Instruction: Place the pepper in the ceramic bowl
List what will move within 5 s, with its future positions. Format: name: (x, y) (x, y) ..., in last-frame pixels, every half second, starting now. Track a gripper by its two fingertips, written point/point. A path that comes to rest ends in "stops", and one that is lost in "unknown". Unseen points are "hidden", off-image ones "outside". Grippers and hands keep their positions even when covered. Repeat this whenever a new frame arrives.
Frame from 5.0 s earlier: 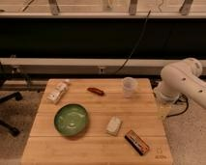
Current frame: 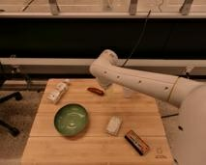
dark red pepper: (96, 91) (96, 91) (96, 91) (96, 91) (96, 91) (96, 91) (95, 92) (95, 93) (94, 93) (93, 94) (92, 95)
robot's right gripper: (110, 98)/(98, 81) (108, 97)/(96, 81) (107, 97)/(95, 82) (106, 98)/(95, 84) (106, 97)/(97, 84) (105, 96)/(98, 83) (103, 99)/(97, 86) (100, 100)/(94, 87) (99, 100)/(94, 89) (97, 96)/(96, 93) (96, 95)/(96, 94)

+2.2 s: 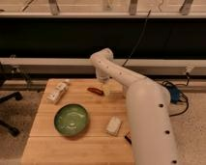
dark red pepper: (96, 91) (96, 91) (95, 92) (94, 93) (93, 94) (93, 95) (92, 95) (91, 95) (91, 95) stops
robot's right gripper: (106, 96)/(98, 83) (104, 98)/(98, 84) (101, 99)/(96, 86) (99, 100)/(94, 87) (98, 99)/(94, 91) (96, 95)/(95, 94) (96, 95)/(95, 94) (96, 95)/(95, 94) (96, 95)/(95, 94) (97, 97)/(94, 93) (95, 96)/(94, 95)

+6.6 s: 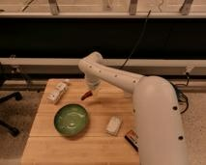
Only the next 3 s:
dark red pepper: (87, 95) (82, 97) (78, 100) (74, 103) (73, 106) (71, 107) (71, 107)
robot's right gripper: (92, 96)/(92, 95) (89, 94)/(88, 93) (84, 99)/(83, 98) (80, 102)/(79, 101) (78, 104)/(76, 103) (78, 106)/(74, 104) (81, 110)/(70, 101)

